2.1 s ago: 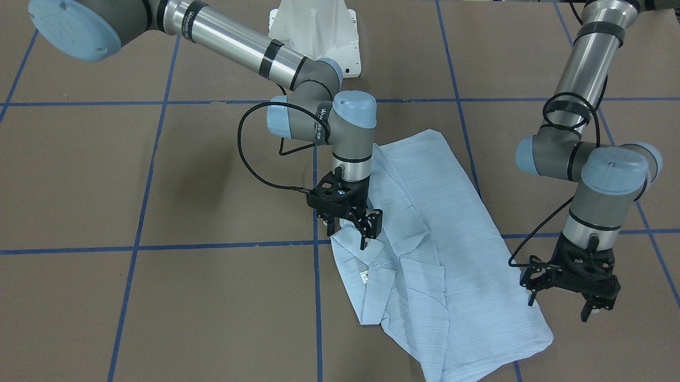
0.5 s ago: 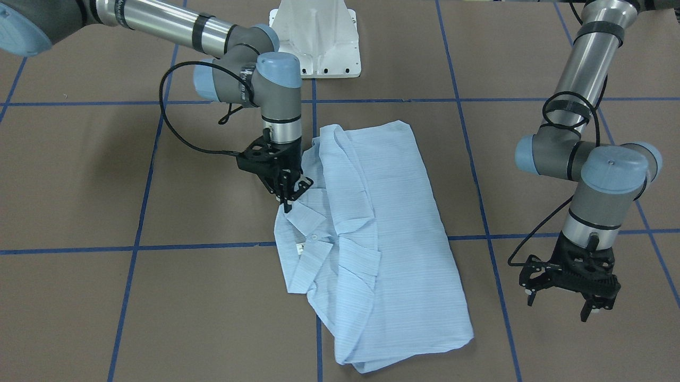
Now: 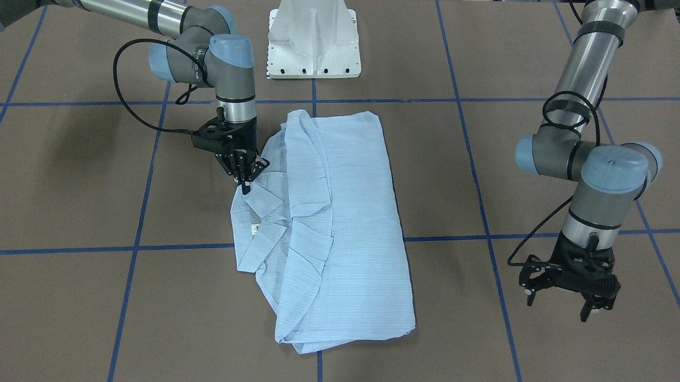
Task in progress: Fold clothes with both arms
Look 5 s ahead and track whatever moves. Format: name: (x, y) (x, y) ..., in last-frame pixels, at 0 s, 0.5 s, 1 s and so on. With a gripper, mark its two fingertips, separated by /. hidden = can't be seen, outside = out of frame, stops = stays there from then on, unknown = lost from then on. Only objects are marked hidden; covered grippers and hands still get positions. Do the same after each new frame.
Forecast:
robot's left gripper: (580, 318)/(531, 303) (576, 316)/(527, 301) (575, 316)/(526, 300) (573, 315)/(525, 299) (573, 315)/(524, 299) (573, 314)/(525, 298) (574, 313)/(525, 297) (573, 312)/(525, 297) (573, 311)/(525, 296) stops
robot's right gripper: (246, 193)/(245, 193) (238, 194)/(227, 192) (252, 179)/(212, 179) (304, 168)/(266, 171) (324, 164)/(290, 168) (320, 153)/(289, 158) (316, 150)/(288, 154) (307, 151)/(293, 154) (283, 154)/(283, 154) (242, 157)/(239, 158) (246, 159)/(217, 162)

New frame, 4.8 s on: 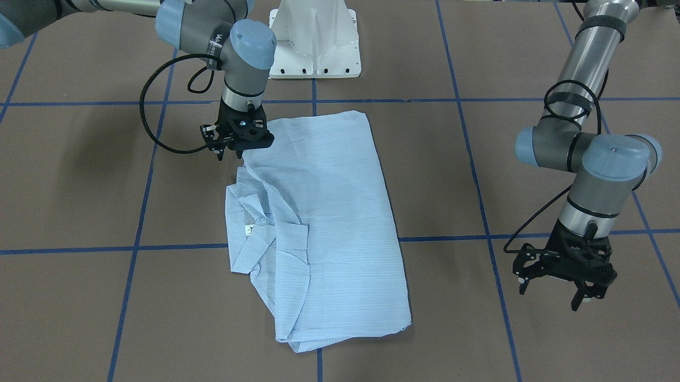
robot's left gripper: (571, 307)/(523, 292) (572, 304)/(524, 289) (575, 297)/(528, 282) (575, 296)/(528, 282) (574, 296)/(527, 282) (573, 296)/(526, 282) (572, 296)/(525, 281) (538, 276)/(495, 260) (459, 199)/(422, 185) (399, 143)/(366, 133) (384, 127)/(353, 118)
robot's right gripper: (238, 157)/(221, 158) (267, 170)/(228, 176) (298, 200)/(266, 207) (296, 206)/(271, 212) (283, 210)/(283, 210) (253, 219)/(253, 219) (227, 214)/(213, 216) (241, 199)/(198, 203) (231, 179)/(191, 184) (223, 174)/(186, 180) (226, 173)/(189, 179)

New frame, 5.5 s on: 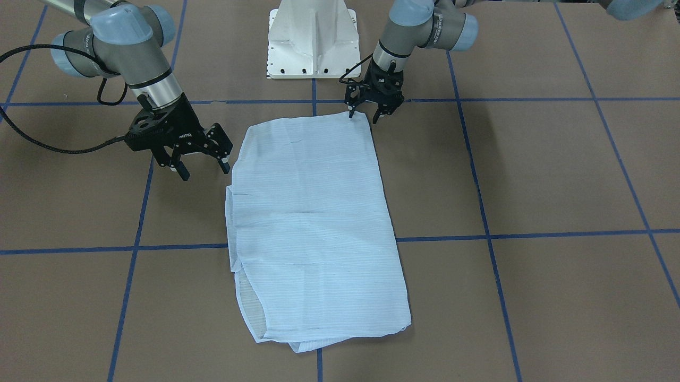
robot's left gripper: (375, 122)/(349, 115) (368, 123)/(347, 118) (372, 125)/(352, 123) (371, 125)/(352, 123) (360, 124)/(360, 124) stops
robot's right gripper: (227, 173)/(190, 179) (228, 172)/(191, 179) (228, 172)/(191, 178) (228, 172)/(191, 179) (228, 173)/(191, 178) (252, 159)/(221, 152) (280, 137)/(255, 125) (291, 139)/(267, 125) (294, 137)/(271, 123) (293, 136)/(270, 121) (291, 138)/(274, 127)

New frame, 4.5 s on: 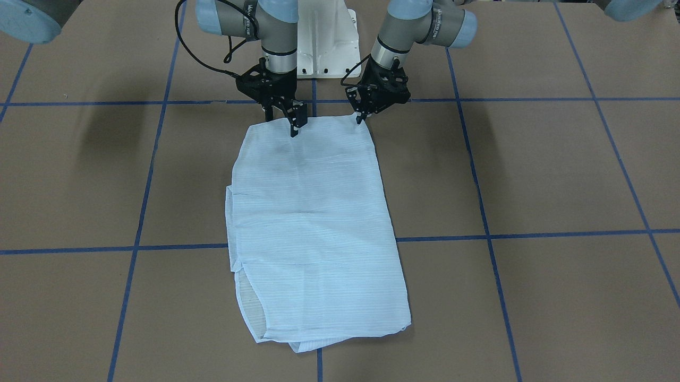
light blue shirt: (316, 230) (316, 230) (316, 230) (315, 220) (311, 179) (310, 159) (310, 180) (311, 198) (311, 200) stops
robot's left gripper: (359, 123)/(359, 123) (360, 123)/(359, 123) (359, 123)/(359, 123) (354, 109)/(353, 109) (353, 60)/(353, 60) (360, 49)/(359, 49) (374, 105)/(374, 105) (385, 174)/(384, 174) (384, 207)/(384, 207) (386, 221)/(385, 221) (387, 224)/(387, 224)
robot's right gripper: (293, 136)/(270, 121) (290, 138)/(274, 128) (283, 134)/(283, 134) (286, 124)/(285, 123) (272, 75)/(272, 75) (276, 69)/(275, 69) (284, 99)/(283, 99) (293, 162)/(292, 161) (307, 203)/(306, 202) (308, 224)/(307, 224) (305, 228)/(304, 227)

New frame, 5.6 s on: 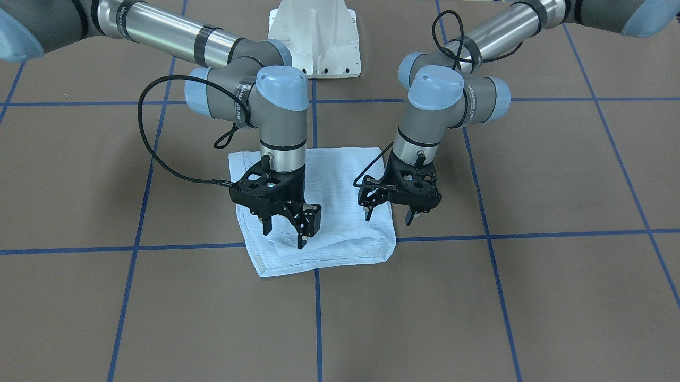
robot's left gripper: (404, 224)/(370, 220) (405, 223)/(367, 218) (419, 242)/(381, 242) (443, 264)/(403, 266) (449, 241)/(406, 235) (451, 228)/(408, 220) (449, 225)/(405, 216) (449, 224)/(405, 215) (450, 223)/(407, 214) (465, 214)/(422, 205) (516, 188)/(473, 175)
robot's right gripper: (300, 246)/(270, 234) (289, 248)/(251, 234) (287, 247)/(249, 234) (284, 246)/(247, 233) (275, 205)/(239, 197) (279, 171)/(245, 164) (276, 166)/(243, 161) (276, 165)/(244, 160) (275, 166)/(241, 162) (214, 184)/(171, 182) (48, 192)/outside

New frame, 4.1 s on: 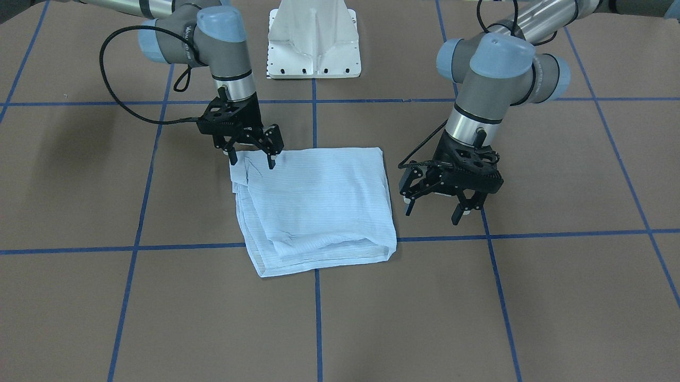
robot's left gripper: (452, 223)/(409, 214) (472, 208)/(430, 198) (538, 184)/(494, 170) (665, 160)/(617, 146) outside/(669, 139) outside outside outside stops
robot's right gripper: (270, 168)/(235, 165) (186, 189)/(140, 188) (4, 188)/outside outside outside stops

